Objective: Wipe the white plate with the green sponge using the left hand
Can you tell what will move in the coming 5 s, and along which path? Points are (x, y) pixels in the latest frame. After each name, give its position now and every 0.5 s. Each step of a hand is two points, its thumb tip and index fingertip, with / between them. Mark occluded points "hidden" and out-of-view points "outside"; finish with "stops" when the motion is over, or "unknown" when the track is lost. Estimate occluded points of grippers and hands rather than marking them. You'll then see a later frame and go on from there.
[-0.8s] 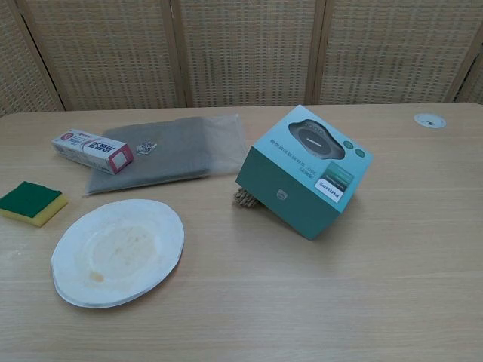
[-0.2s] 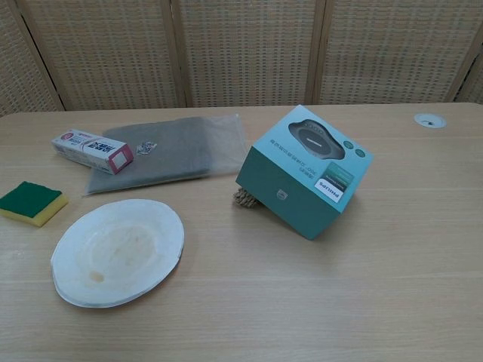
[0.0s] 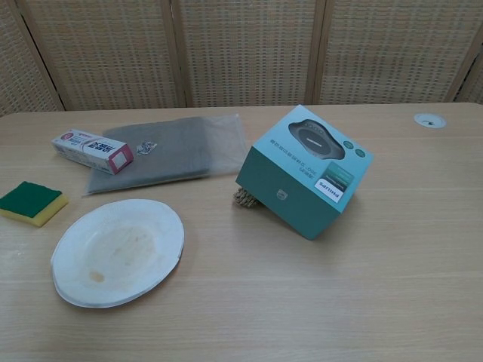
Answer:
green and yellow sponge: (32, 204) (32, 204) (31, 205) (48, 181) (98, 216) (98, 248) (100, 257) (103, 231) (111, 239) (116, 239) (116, 253)
white paper plate: (118, 253) (118, 253) (118, 253) (118, 253) (118, 253) (118, 253) (118, 253) (124, 250) (124, 250) (129, 245) (131, 247)
left robot hand: outside (0, 211)/(42, 175) (22, 216)/(50, 189) (36, 195)/(63, 165) (80, 231)/(122, 201) (78, 265)/(123, 239) (81, 272)/(121, 243) (88, 248)/(128, 224) (94, 255)/(135, 232) (99, 253)/(139, 232) (98, 267)/(139, 244)

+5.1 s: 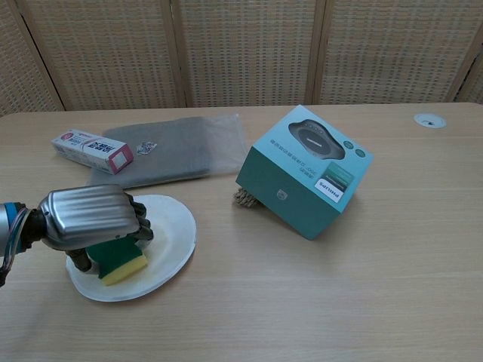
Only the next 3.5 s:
green and yellow sponge: (115, 256) (114, 251) (125, 239) (131, 242) (122, 248) (117, 253) (113, 231) (57, 186)
left robot hand: (97, 270)/(139, 247) (97, 266)/(138, 242) (108, 252)/(147, 232) (114, 256)/(152, 236) (105, 261)/(145, 241) (100, 267)/(140, 248) (98, 247)/(137, 225) (47, 205)/(80, 177)

